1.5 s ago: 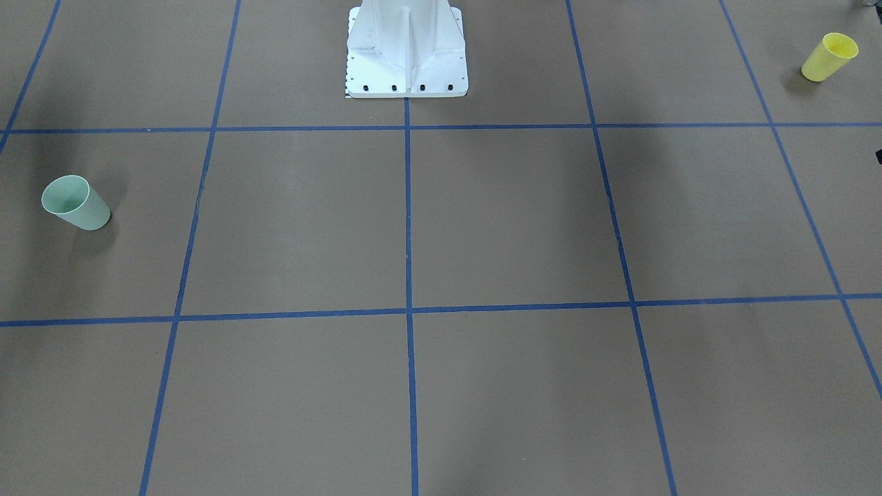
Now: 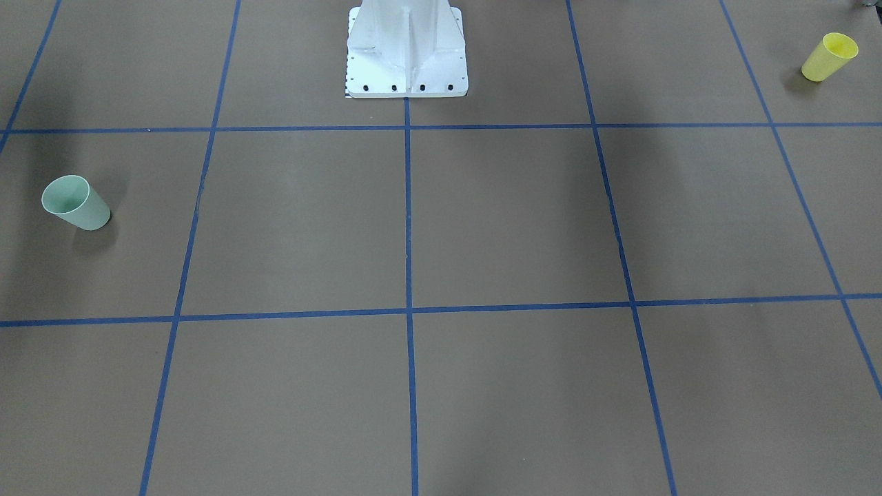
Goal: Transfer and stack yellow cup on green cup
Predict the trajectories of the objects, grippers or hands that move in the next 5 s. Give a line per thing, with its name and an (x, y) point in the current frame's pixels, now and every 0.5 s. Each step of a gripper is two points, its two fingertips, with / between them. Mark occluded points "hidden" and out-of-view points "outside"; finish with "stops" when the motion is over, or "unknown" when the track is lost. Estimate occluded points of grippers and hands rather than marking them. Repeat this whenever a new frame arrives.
robot's left gripper: outside outside outside outside/(876, 170) (870, 182)/(832, 199) (823, 176)/(801, 210) (814, 146)/(812, 187) (835, 84)/(848, 122) (820, 56)/(840, 89) (807, 57)/(828, 87) (810, 59)/(831, 89)

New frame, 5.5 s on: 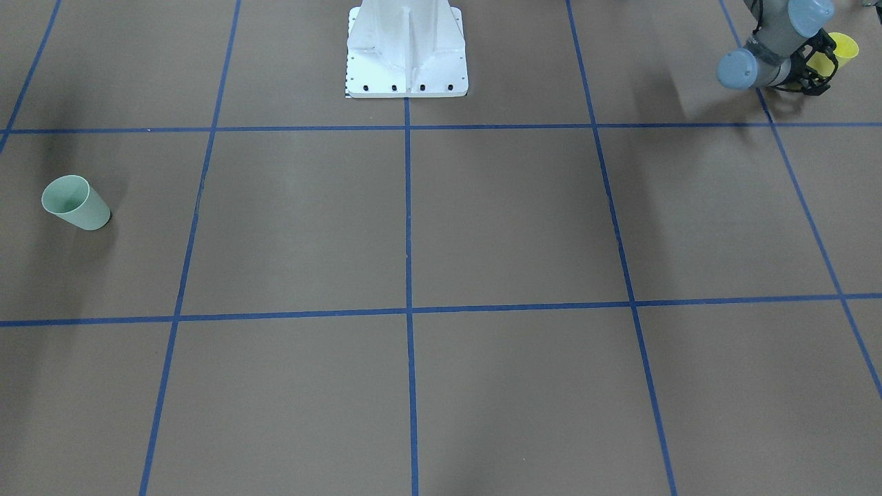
yellow cup: (830, 56) (833, 50) (836, 44) hidden hidden hidden hidden hidden hidden (857, 90) (815, 143)
robot's left gripper: (803, 53)/(825, 80) (810, 48)/(833, 75) (810, 45)/(831, 70) (866, 25)/(881, 47) outside outside outside (880, 11)/outside outside/(881, 67) outside/(870, 105) (838, 136)/(819, 162)

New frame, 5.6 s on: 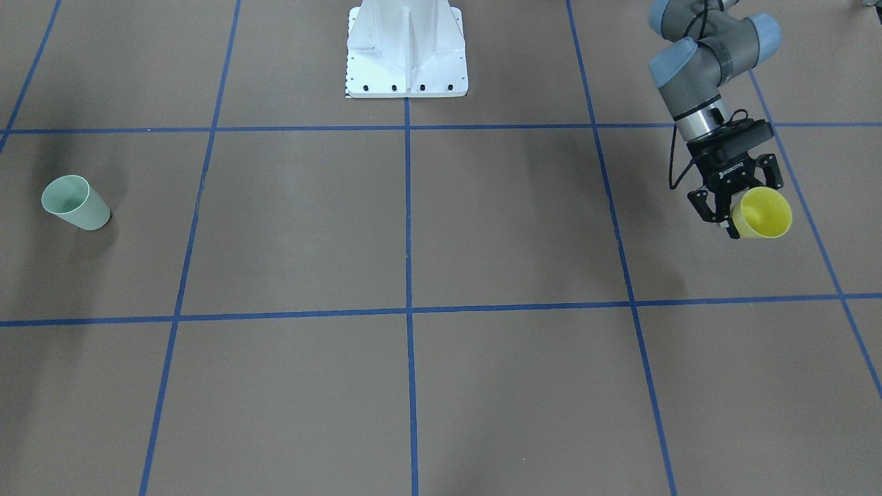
yellow cup: (761, 214) (657, 222) (554, 230) (487, 230) (453, 223) (420, 215) (403, 181) (395, 172) (391, 167) (388, 162) (385, 159)
robot's left gripper: (774, 221)/(739, 238) (652, 255)/(611, 250) (548, 255)/(513, 236) (491, 269)/(459, 244) (448, 264)/(423, 232) (423, 245)/(401, 213) (405, 211)/(394, 178) (398, 204)/(389, 171) (393, 198)/(384, 166) (390, 194)/(381, 161) (386, 189)/(378, 156)
robot's right gripper: outside outside (23, 222)/outside (83, 228)/(26, 252) (148, 218)/(93, 242) (219, 201)/(166, 223) (276, 184)/(224, 205) (319, 165)/(268, 186) (372, 155)/(321, 175) (378, 158)/(328, 175) (381, 160)/(337, 173)

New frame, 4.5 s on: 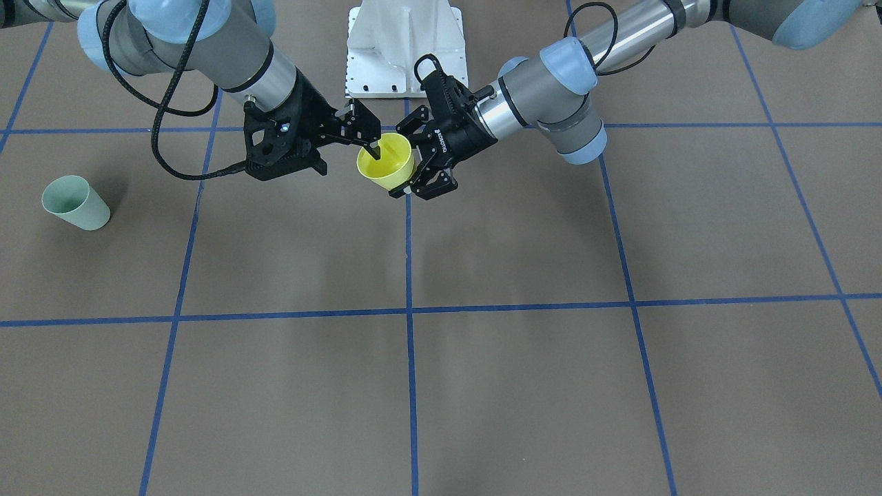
yellow cup: (387, 161) (385, 158) (383, 155) (387, 150) (371, 144) (300, 150) (193, 164) (85, 178) (52, 175) (52, 180) (59, 189)
robot's left gripper: (389, 193)/(380, 160) (386, 189)/(378, 156) (384, 186)/(376, 153) (381, 181)/(372, 148) (385, 183)/(373, 136) (391, 186)/(377, 139) (406, 199)/(389, 152) (424, 214)/(400, 168) stops
robot's right gripper: (378, 158)/(328, 175) (380, 160)/(339, 172) (380, 159)/(355, 166) (377, 158)/(369, 160) (364, 152)/(361, 153) (311, 158)/(309, 159) (152, 186)/(150, 186) (53, 181)/(51, 180) (34, 174)/(32, 174) stops

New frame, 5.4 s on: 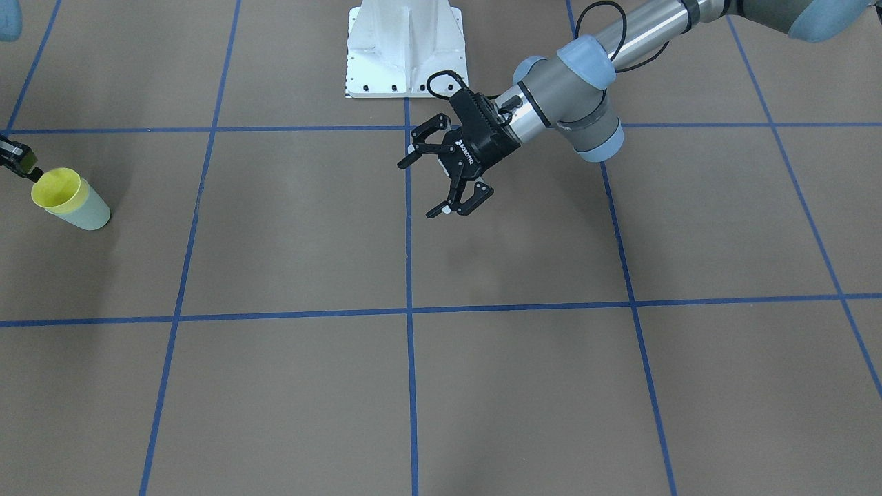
robot's left gripper: (425, 215)/(399, 169) (437, 223)/(410, 178) (574, 289)/(531, 253) (782, 290)/(730, 270) outside/(865, 236) outside outside outside outside outside outside/(881, 178)
robot's right gripper: (40, 181)/(36, 180) (53, 182)/(18, 170) (14, 185)/outside outside outside outside outside outside outside outside outside

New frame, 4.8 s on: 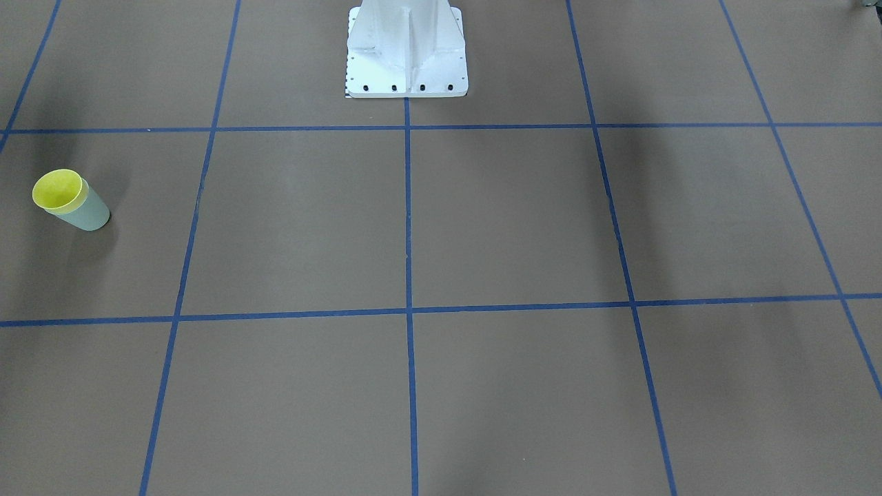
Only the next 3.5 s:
robot's left gripper: outside outside/(871, 173) outside/(860, 169) outside/(854, 166) outside/(850, 166) outside/(849, 165) outside/(873, 166) outside/(877, 163)

